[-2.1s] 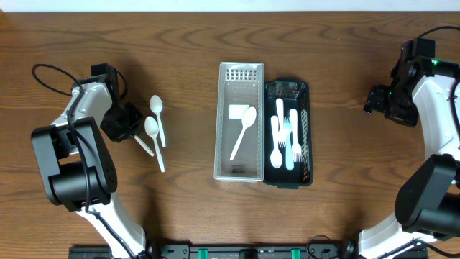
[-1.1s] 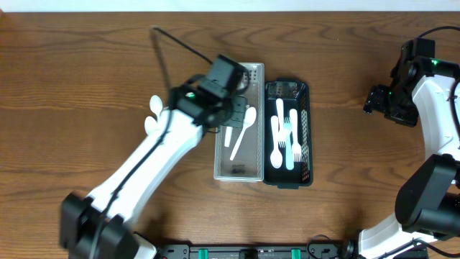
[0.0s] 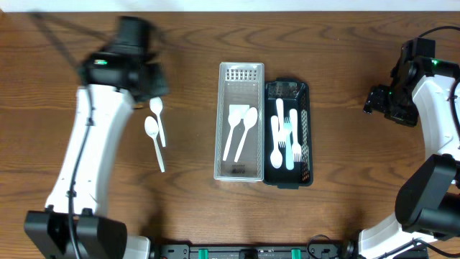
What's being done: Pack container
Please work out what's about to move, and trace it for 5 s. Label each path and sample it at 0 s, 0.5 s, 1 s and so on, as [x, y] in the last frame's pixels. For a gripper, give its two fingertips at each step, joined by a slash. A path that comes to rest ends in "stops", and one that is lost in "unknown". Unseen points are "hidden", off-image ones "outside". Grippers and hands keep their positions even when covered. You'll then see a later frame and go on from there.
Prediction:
white plastic spoon: [155, 143] [155, 143] [155, 143] [155, 143] [155, 143] [155, 144] [151, 146] [149, 143] [183, 130] [219, 120] [228, 124]
robot's left gripper: [133, 91]/[150, 86] [132, 139]/[146, 133] [138, 142]/[152, 136] [147, 145]/[161, 140] [148, 146]/[162, 142] [144, 147]/[157, 142] [147, 147]/[151, 145] [149, 149]/[149, 149] [179, 108]/[180, 108] [222, 115]/[223, 116] [229, 119]/[230, 119]

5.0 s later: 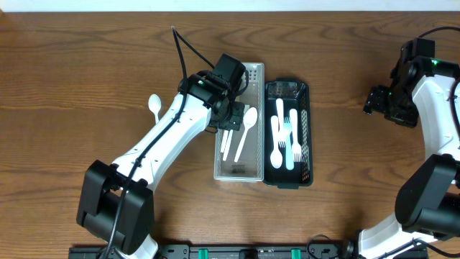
white plastic spoon: [227, 124] [238, 127] [236, 132] stops
white plastic spoon: [157, 119] [157, 119] [157, 119] [157, 119] [157, 119] [157, 119] [183, 111] [211, 108] [236, 124] [232, 126] [231, 126]
robot's left gripper: [229, 119]/[230, 119] [238, 125]/[241, 126] [209, 101]/[224, 105] [124, 96]/[148, 91] [143, 118]/[164, 115] [156, 121]/[158, 120] [158, 119]/[159, 119] [220, 104]/[221, 104] [238, 118]/[239, 118] [218, 108]/[235, 114] [122, 65]/[161, 63]
robot's right gripper: [369, 111]/[396, 121] [369, 111]/[396, 121] [369, 112]/[396, 121] [369, 112]/[396, 121] [369, 112]/[396, 122] [369, 112]/[396, 122] [369, 112]/[396, 122] [369, 112]/[396, 121] [369, 112]/[396, 121] [369, 108]/[397, 118] [366, 25]/[406, 32]

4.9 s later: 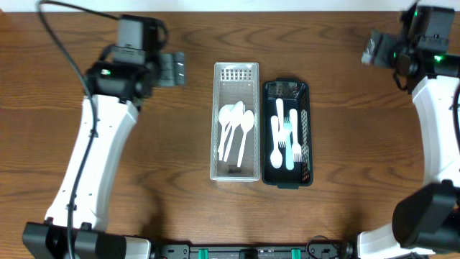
robot's left gripper: [133, 64]/[173, 64] [107, 64]/[147, 62] [114, 105]/[156, 103] [120, 132]/[159, 130] [120, 132]/[159, 130] [123, 141]/[161, 139] stops
robot's right gripper: [369, 39]/[407, 48] [365, 35]/[405, 41] [377, 85]/[421, 94] [363, 107]/[402, 117] [360, 114]/[398, 124] [350, 157]/[387, 166] [352, 180]/[391, 190] [361, 147]/[403, 157] [356, 134]/[399, 140] [335, 144]/[375, 142] [334, 144]/[374, 142]

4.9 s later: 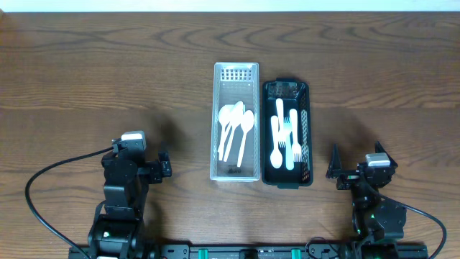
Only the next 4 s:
robot's left gripper: [124, 145]/[161, 143] [124, 145]/[161, 143] [123, 145]/[161, 143] [114, 154]/[154, 151] [116, 147]/[154, 143] stops

